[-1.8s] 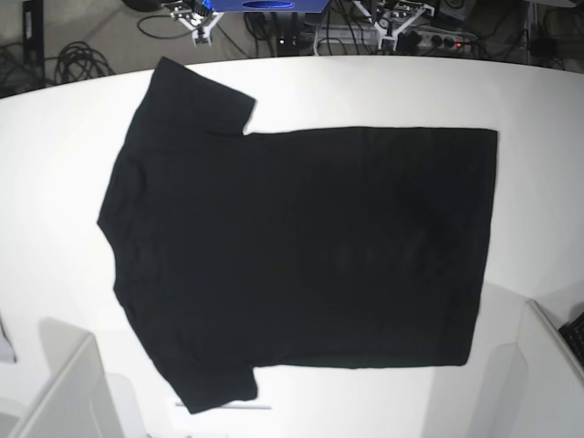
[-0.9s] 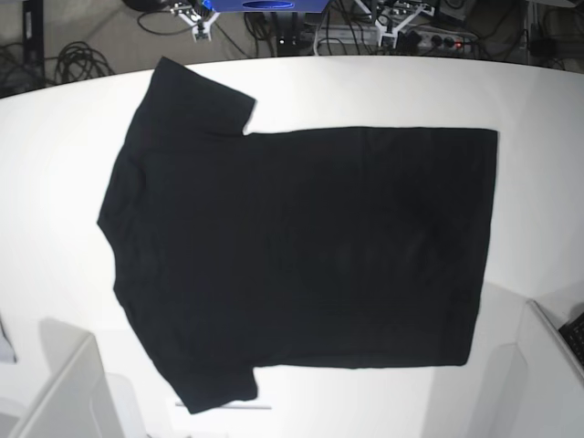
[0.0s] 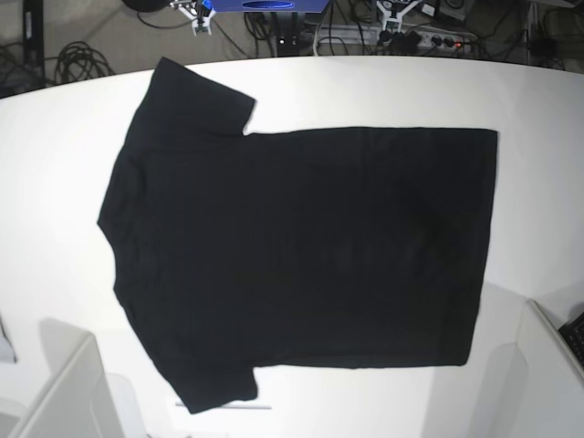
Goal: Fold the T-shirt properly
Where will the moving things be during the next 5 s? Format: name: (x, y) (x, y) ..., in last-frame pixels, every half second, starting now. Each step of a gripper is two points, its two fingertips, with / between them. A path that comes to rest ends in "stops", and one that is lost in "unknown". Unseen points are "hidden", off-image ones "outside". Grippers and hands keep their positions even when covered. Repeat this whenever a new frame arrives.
robot's left gripper: outside outside outside outside outside (417, 16)/(417, 16) (464, 53)/(464, 53) (515, 91)/(489, 91) (536, 100)/(513, 108) (535, 126)/(515, 136) (511, 127)/(494, 138)
robot's right gripper: outside outside outside outside outside (120, 18)/(120, 18) (118, 82)/(112, 79) (145, 128)/(128, 115) (144, 131)/(129, 116) (148, 119)/(144, 116) (152, 115)/(152, 114)

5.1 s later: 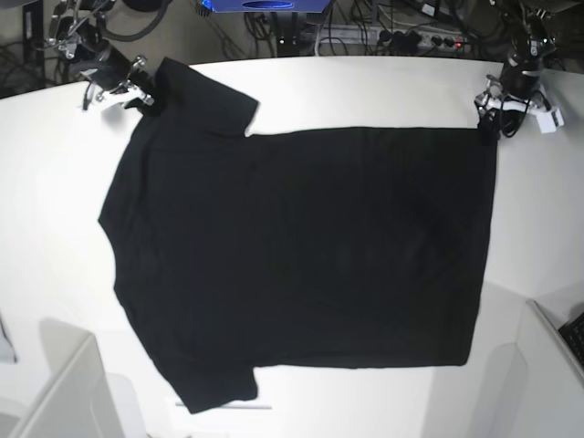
black T-shirt: (290, 241) (290, 241) (290, 241) (295, 227) (297, 216) (297, 215) (299, 226) (299, 243) (300, 251) (300, 258) (300, 259)
robot's left gripper: (503, 135)/(486, 146) (488, 148)/(471, 159) (478, 154)/(477, 154) (482, 131)/(481, 132) (483, 114)/(482, 114) (483, 133)/(482, 134) (492, 155)/(491, 155) (498, 176)/(497, 177) (500, 186)/(499, 187) (500, 193)/(499, 194) (499, 197)/(498, 198)
robot's right gripper: (153, 114)/(152, 114) (153, 114)/(152, 114) (152, 114)/(152, 114) (150, 103)/(149, 103) (145, 106)/(145, 106) (146, 142)/(146, 142) (147, 183)/(146, 183) (151, 213)/(150, 213) (151, 239)/(150, 239) (171, 251)/(171, 250) (169, 262)/(168, 261)

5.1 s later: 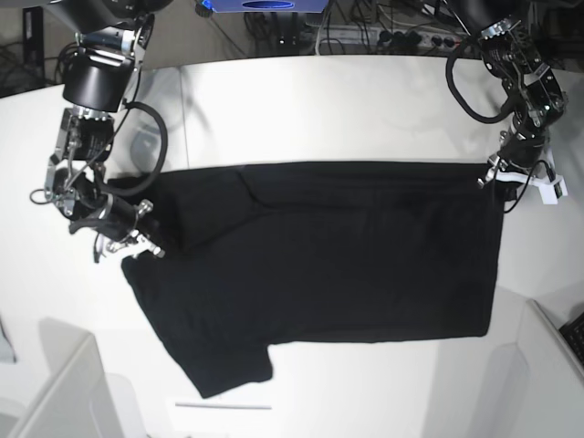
black T-shirt: (300, 259) (300, 259) (301, 259) (302, 257) (302, 257) (302, 257) (303, 255) (304, 250) (302, 228) (301, 196) (302, 180)
robot's left gripper: (500, 202)/(499, 202) (499, 202)/(498, 202) (507, 197)/(492, 208) (524, 149)/(500, 166) (514, 141)/(493, 158) (504, 169)/(488, 189) (493, 176)/(492, 177) (497, 170)/(495, 171) (502, 151)/(500, 152) (500, 114)/(498, 115) (499, 102)/(497, 102)
robot's right gripper: (168, 262)/(168, 261) (167, 260)/(166, 260) (172, 267)/(161, 254) (125, 221)/(115, 204) (135, 191)/(129, 172) (128, 205)/(123, 185) (124, 209)/(120, 192) (118, 199)/(117, 197) (106, 175)/(106, 173) (104, 137)/(103, 136) (106, 113)/(105, 112)

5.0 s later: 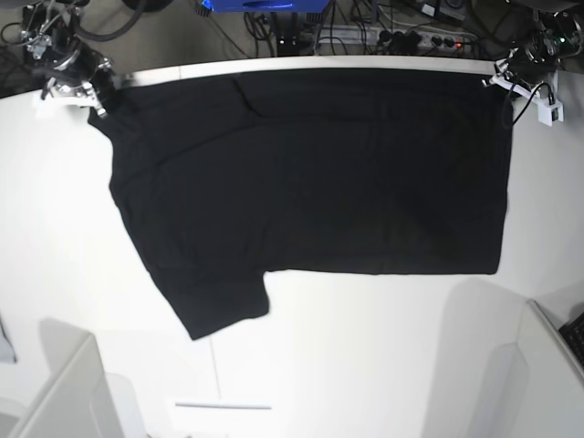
robot's left gripper: (499, 102)/(497, 102) (503, 101)/(492, 104) (570, 102)/(539, 117) (534, 157)/(533, 157) (534, 156)/(534, 156) (534, 154)/(534, 154) (534, 153)/(534, 153) (552, 164)/(528, 174) (546, 226)/(514, 242) (512, 264)/(478, 278) (506, 269)/(472, 281)
robot's right gripper: (106, 113)/(105, 112) (108, 117)/(103, 105) (81, 121)/(74, 101) (122, 240)/(107, 224) (151, 306)/(129, 290) (153, 305)/(128, 293) (173, 299)/(147, 290) (161, 291)/(161, 291) stops

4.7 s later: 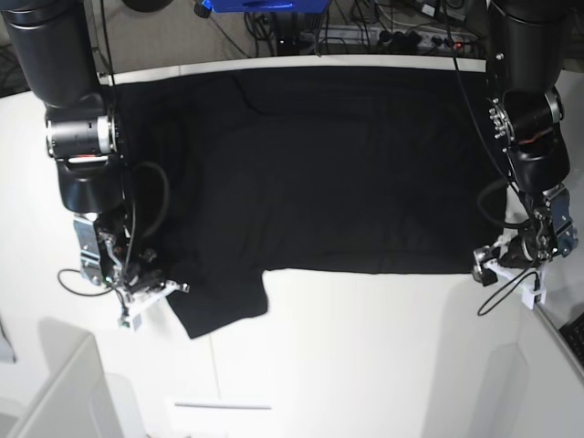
black T-shirt: (302, 179) (302, 179) (302, 179) (302, 178) (302, 177) (301, 175) (300, 172) (300, 161) (299, 151) (301, 140) (303, 131)
robot's left gripper: (509, 269)/(474, 281) (504, 270)/(470, 282) (492, 272)/(473, 280) (484, 271)/(482, 271) (491, 278)/(489, 278) (488, 272)/(486, 272) (502, 249)/(501, 249) (501, 234)/(499, 234) (496, 210)/(494, 210) (503, 189)/(501, 189) (512, 172)/(510, 172)
robot's right gripper: (162, 291)/(162, 290) (162, 291)/(161, 290) (161, 291)/(161, 290) (163, 291)/(162, 291) (154, 299)/(153, 299) (151, 290)/(150, 289) (157, 277)/(156, 277) (143, 259)/(143, 259) (129, 238)/(128, 238) (122, 222)/(121, 222) (107, 201)/(106, 201)

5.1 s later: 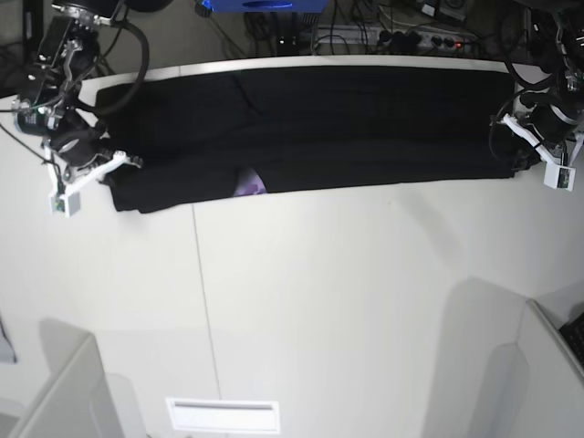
black T-shirt: (303, 130) (303, 130) (308, 124) (308, 123) (308, 124) (307, 130) (304, 159) (303, 166) stops
robot's left gripper: (512, 168)/(511, 168) (512, 156)/(510, 155) (518, 137)/(517, 137) (517, 124)/(515, 124) (536, 127)/(502, 122) (502, 129)/(502, 129) (481, 156)/(481, 156) (485, 187)/(485, 187) (551, 184)/(523, 193) (511, 175)/(475, 186) (496, 176)/(472, 186)
robot's right gripper: (114, 188)/(114, 188) (126, 161)/(125, 161) (118, 165)/(117, 165) (121, 154)/(121, 153) (129, 146)/(113, 142) (130, 169)/(130, 169) (124, 197)/(124, 197) (113, 219)/(113, 219) (120, 246)/(120, 246) (131, 235)/(131, 235) (132, 229)/(132, 229)

